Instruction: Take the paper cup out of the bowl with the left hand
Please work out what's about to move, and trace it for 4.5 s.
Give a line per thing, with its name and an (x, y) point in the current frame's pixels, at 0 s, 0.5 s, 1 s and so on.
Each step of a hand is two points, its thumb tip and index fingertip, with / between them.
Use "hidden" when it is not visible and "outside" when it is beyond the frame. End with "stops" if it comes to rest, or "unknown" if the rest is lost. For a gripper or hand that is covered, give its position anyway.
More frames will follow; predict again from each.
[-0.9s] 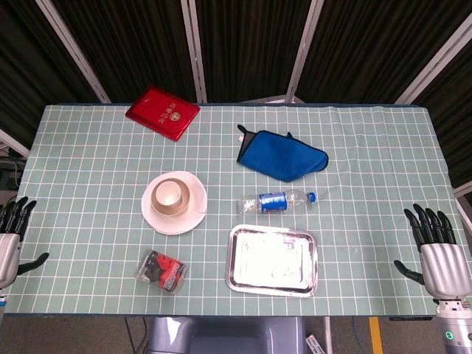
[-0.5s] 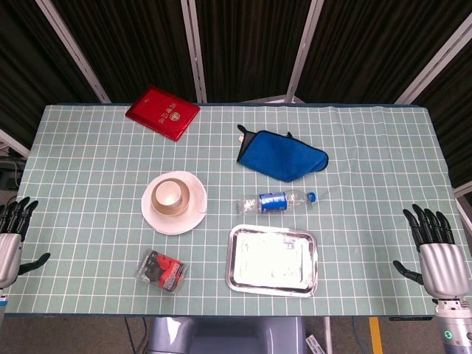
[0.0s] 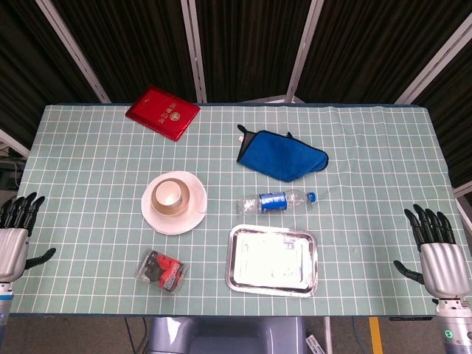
white paper cup: (169, 195) (169, 195) (169, 195) (169, 195) (174, 192) (153, 182) (112, 178) (117, 186) (123, 191) (119, 198)
left robot hand: (55, 250)/(44, 197) (95, 210)/(93, 195) (135, 199)/(136, 188) (157, 205)/(162, 192) (164, 198)/(169, 195) (142, 186)/(146, 181) (101, 181)/(105, 177) (108, 190)/(111, 186) (115, 196)/(118, 190) (111, 212)/(115, 184)
right robot hand: (395, 262)/(406, 210) (396, 260)/(405, 213) (400, 259)/(417, 206) (406, 257)/(425, 205) (406, 257)/(428, 204) (403, 257)/(425, 204) (400, 259)/(420, 206) stops

